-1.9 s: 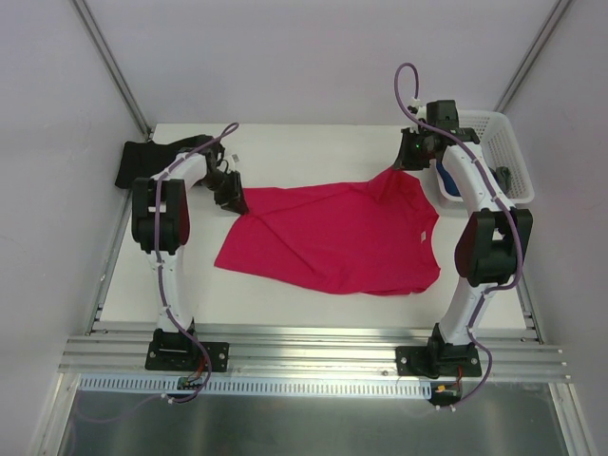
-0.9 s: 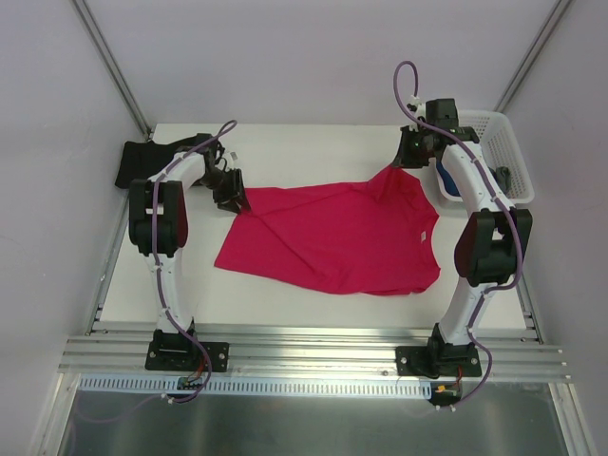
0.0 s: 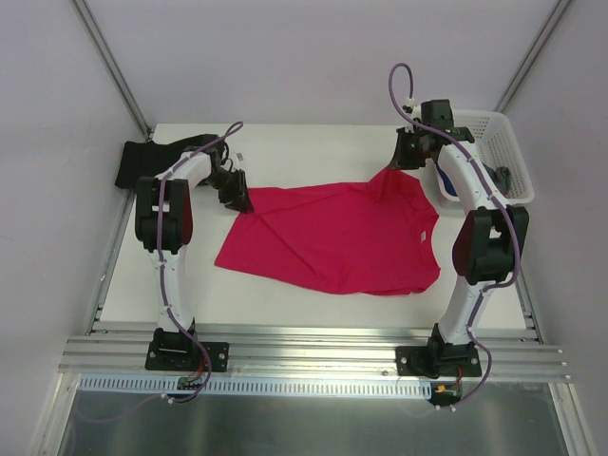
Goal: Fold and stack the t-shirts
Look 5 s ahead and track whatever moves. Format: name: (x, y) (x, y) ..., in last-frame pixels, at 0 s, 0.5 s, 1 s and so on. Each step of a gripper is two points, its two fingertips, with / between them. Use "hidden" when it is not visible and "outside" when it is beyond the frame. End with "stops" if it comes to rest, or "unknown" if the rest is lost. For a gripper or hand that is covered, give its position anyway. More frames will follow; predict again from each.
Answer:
red t-shirt: (338, 236) (338, 235) (338, 234) (335, 220) (340, 227) (338, 232) stops
robot's left gripper: (249, 212)/(253, 210) (249, 211)/(249, 211) (242, 203)/(243, 203) (226, 162)/(228, 162) (220, 168)/(240, 167) (255, 189)/(264, 188) (261, 189)/(270, 189) (263, 187)/(271, 188) (266, 180)/(271, 181) (262, 186)/(268, 186) (261, 187)/(268, 188)
robot's right gripper: (391, 167)/(391, 167) (390, 162)/(390, 162) (391, 162)/(391, 162) (410, 130)/(410, 130) (425, 136)/(425, 136) (407, 155)/(407, 155) (405, 156)/(405, 156) (405, 156)/(405, 156) (405, 159)/(405, 159) (406, 162)/(406, 162) (410, 165)/(410, 165)

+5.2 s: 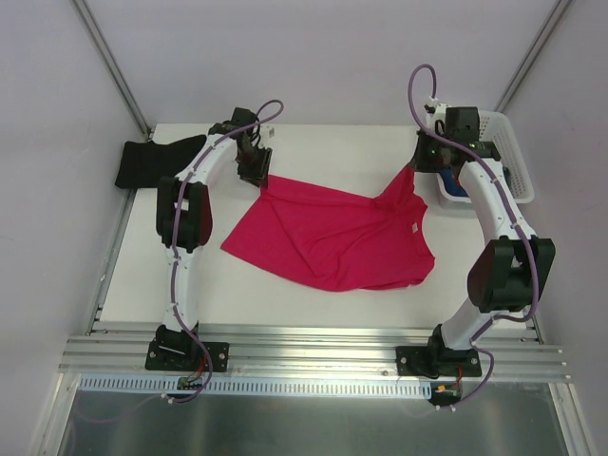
red t-shirt: (337, 234) (337, 234) (337, 234) (339, 222) (340, 211) (342, 221) (345, 230) (352, 226) (359, 222) (366, 222) (350, 238)
robot's left gripper: (261, 186)/(267, 187) (262, 187)/(267, 187) (266, 187)/(266, 187) (246, 154)/(247, 154) (229, 126)/(230, 127) (187, 145)/(188, 146) (160, 138)/(161, 139) (189, 88)/(191, 89) (185, 112)/(186, 113) (147, 131)/(149, 132) (188, 131)/(189, 132)
robot's right gripper: (411, 165)/(411, 165) (412, 167)/(412, 167) (414, 166)/(414, 166) (440, 141)/(440, 141) (469, 128)/(469, 128) (497, 148)/(497, 148) (545, 164)/(545, 164) (518, 99)/(518, 99) (514, 131)/(514, 131) (587, 200)/(587, 200) (529, 157)/(529, 157)

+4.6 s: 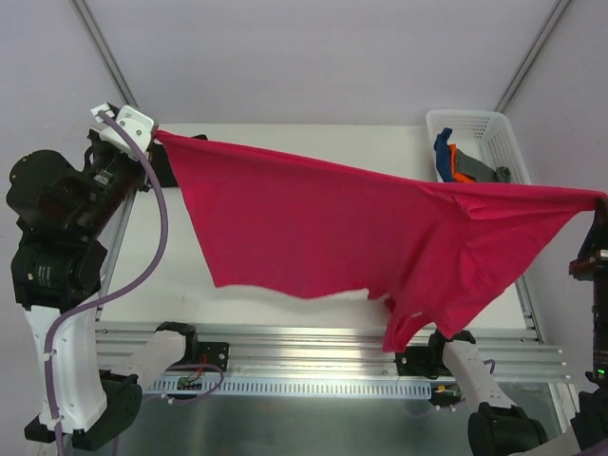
red t-shirt: (369, 234) (345, 239) (328, 237) (321, 219) (317, 208) (318, 216) (318, 222) stops
robot's left gripper: (151, 129)/(152, 130) (200, 143)/(200, 144) (223, 148)/(223, 149) (218, 129)/(218, 130) (213, 129)/(214, 130) (212, 144)/(213, 144) (213, 157)/(214, 157) (214, 167)/(214, 168) (213, 166)/(214, 166) (215, 171)/(215, 172) (214, 175)/(215, 175)
robot's right gripper: outside (501, 161)/(501, 161) (447, 133)/(447, 133) (422, 113)/(422, 113) (418, 110)/(418, 110) (411, 140)/(411, 140) (392, 153)/(392, 153) (390, 184)/(390, 184) (396, 189)/(396, 189) (396, 193)/(396, 193) (402, 193)/(402, 193)

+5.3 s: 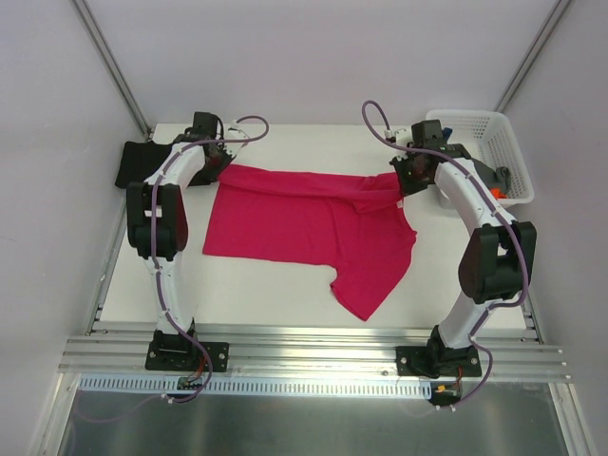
robot's left gripper: (215, 176)/(215, 176) (216, 183)/(217, 183) (206, 164)/(230, 181) (232, 144)/(259, 159) (217, 207)/(240, 216) (198, 246)/(215, 261) (189, 222)/(207, 236) (187, 211)/(205, 225) stops
robot's right gripper: (403, 193)/(403, 193) (402, 196)/(402, 196) (391, 193)/(408, 186) (364, 194)/(381, 189) (365, 246)/(378, 241) (373, 305)/(376, 293) (375, 313)/(375, 302) (366, 314)/(365, 305) (363, 323)/(361, 315) (367, 328)/(366, 319) (363, 317)/(363, 317)

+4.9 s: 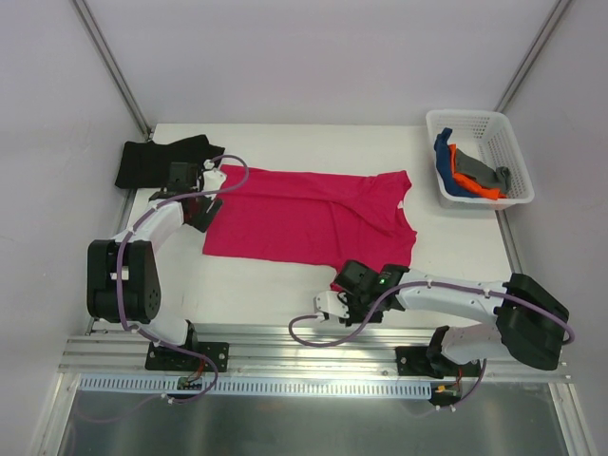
robot's left gripper: (183, 211)/(203, 224) (185, 224)/(202, 238) (183, 223)/(193, 235) (199, 230)/(213, 237) (209, 250)/(218, 250) (199, 257)/(209, 254) (201, 247)/(206, 246) (203, 251)/(207, 250) stops
robot's right gripper: (363, 320)/(363, 317) (365, 304)/(365, 304) (367, 291)/(367, 291) (367, 288)/(367, 288) stops

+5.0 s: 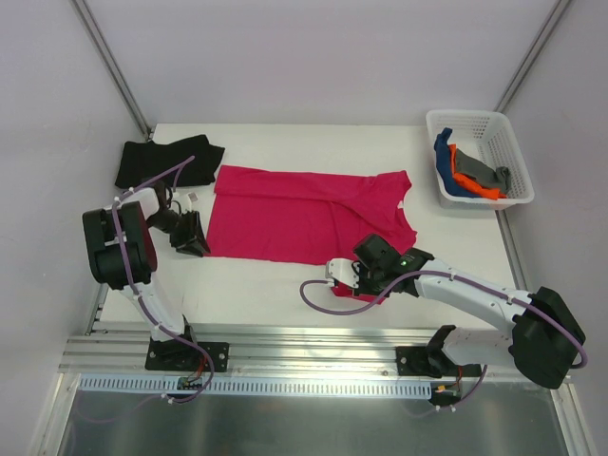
red t-shirt: (318, 225) (318, 225) (319, 224) (319, 221) (318, 216) (317, 210) (316, 203) stops
robot's left gripper: (203, 254)/(209, 252) (203, 253)/(207, 252) (205, 251)/(205, 250) (200, 227)/(201, 227) (203, 210)/(204, 209) (209, 205)/(210, 205) (207, 190)/(207, 190) (207, 187)/(208, 187) (212, 186)/(213, 186) (206, 184)/(226, 182) (202, 197)/(225, 193)
robot's right gripper: (370, 286)/(370, 286) (370, 286)/(370, 286) (374, 283)/(374, 283) (381, 265)/(381, 265) (384, 223)/(384, 223) (386, 200)/(386, 200) (386, 167)/(386, 167) (387, 167)/(387, 167) (393, 169)/(393, 169) stops

